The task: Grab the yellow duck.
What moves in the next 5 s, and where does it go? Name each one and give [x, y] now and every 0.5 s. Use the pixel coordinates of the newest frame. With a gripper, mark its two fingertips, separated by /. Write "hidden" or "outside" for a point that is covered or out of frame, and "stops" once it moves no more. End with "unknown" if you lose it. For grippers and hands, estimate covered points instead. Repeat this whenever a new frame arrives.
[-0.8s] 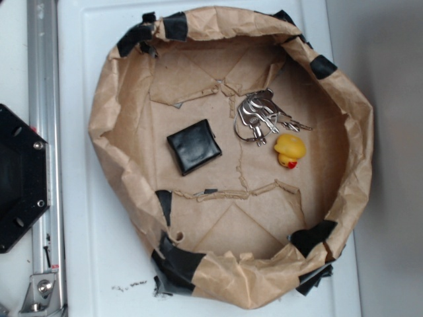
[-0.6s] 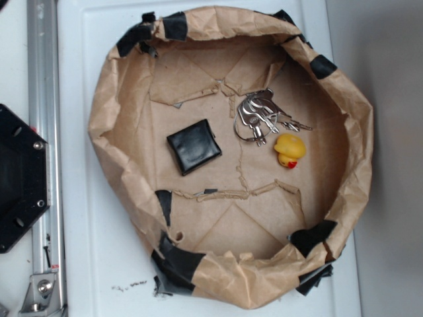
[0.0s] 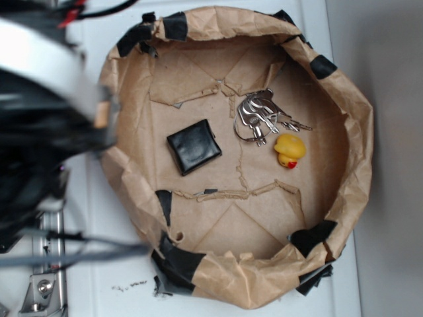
yellow rubber duck: [290, 150] [290, 150] [290, 150] [291, 149] [283, 148] [272, 146] [234, 153] [217, 157] [219, 155] hidden [219, 155]
bunch of metal keys: [266, 118] [266, 118] [266, 118] [266, 118] [264, 119] [261, 121] [236, 125] [223, 127] [226, 129] [229, 132] hidden
black square wallet: [194, 147] [194, 147] [194, 147] [194, 147] [194, 147] [194, 147] [180, 149] [174, 150] [174, 150] [175, 149] [184, 143]
black robot gripper: [43, 188]/[43, 122] [182, 165]/[182, 106] [245, 158]/[242, 105] [274, 158]/[269, 108] [279, 162]/[273, 113] [280, 166]/[274, 119] [250, 173]/[245, 125] [235, 177]/[230, 125] [214, 177]/[201, 123] [211, 176]/[192, 125] [235, 180]/[215, 132]

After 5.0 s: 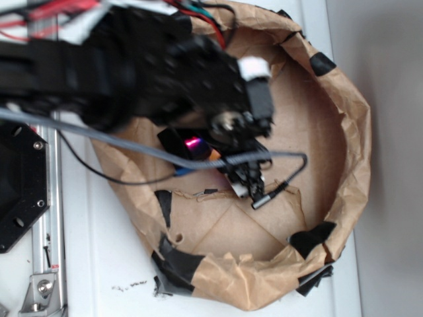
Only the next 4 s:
yellow rubber duck: [219, 155] [218, 158] [216, 165] [215, 164] [213, 159] [213, 159] [210, 172] [221, 173] [242, 172]
black square wallet: [184, 143] [175, 149] [169, 153] [169, 153] [169, 153] [169, 153] [169, 153] [169, 153] hidden
black robot gripper: [235, 180]/[215, 132] [234, 180]/[220, 135] [239, 180]/[230, 131] [258, 180]/[252, 124] [245, 184]/[241, 127] [215, 191]/[212, 138] [216, 189]/[213, 157] [228, 189]/[225, 158] [249, 193]/[248, 156]

